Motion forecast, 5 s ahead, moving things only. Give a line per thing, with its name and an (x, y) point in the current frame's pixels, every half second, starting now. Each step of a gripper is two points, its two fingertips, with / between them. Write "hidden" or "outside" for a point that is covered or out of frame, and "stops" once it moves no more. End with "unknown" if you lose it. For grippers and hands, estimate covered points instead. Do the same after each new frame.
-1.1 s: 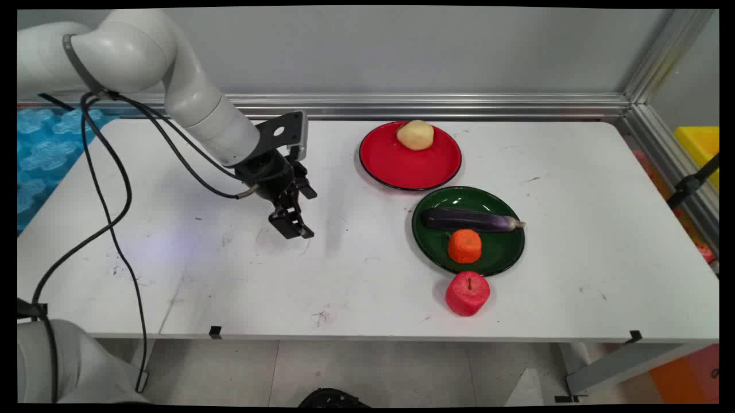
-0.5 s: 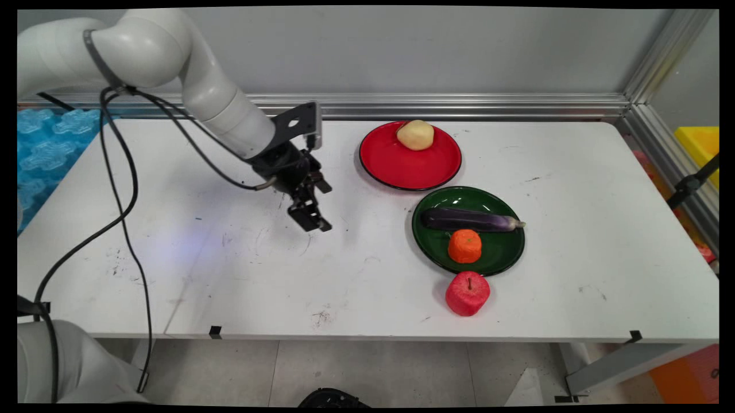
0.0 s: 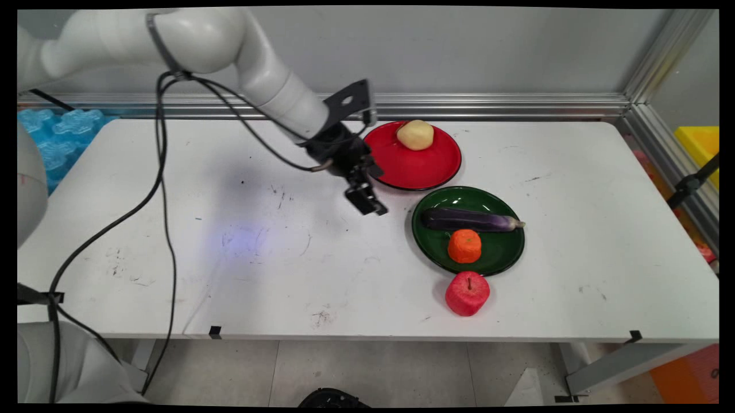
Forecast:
purple eggplant: (470, 220) (470, 220) (470, 220) (470, 220) (470, 220) (466, 207) (455, 196) (402, 196) (367, 197) stops
robot gripper: (384, 212)/(380, 173) (426, 211)/(423, 172) (447, 225)/(443, 186) (447, 227)/(448, 194) (448, 228)/(452, 203) (446, 215)/(448, 193) (437, 204)/(437, 184) (384, 203)/(386, 184) (349, 203)/(352, 184) stops

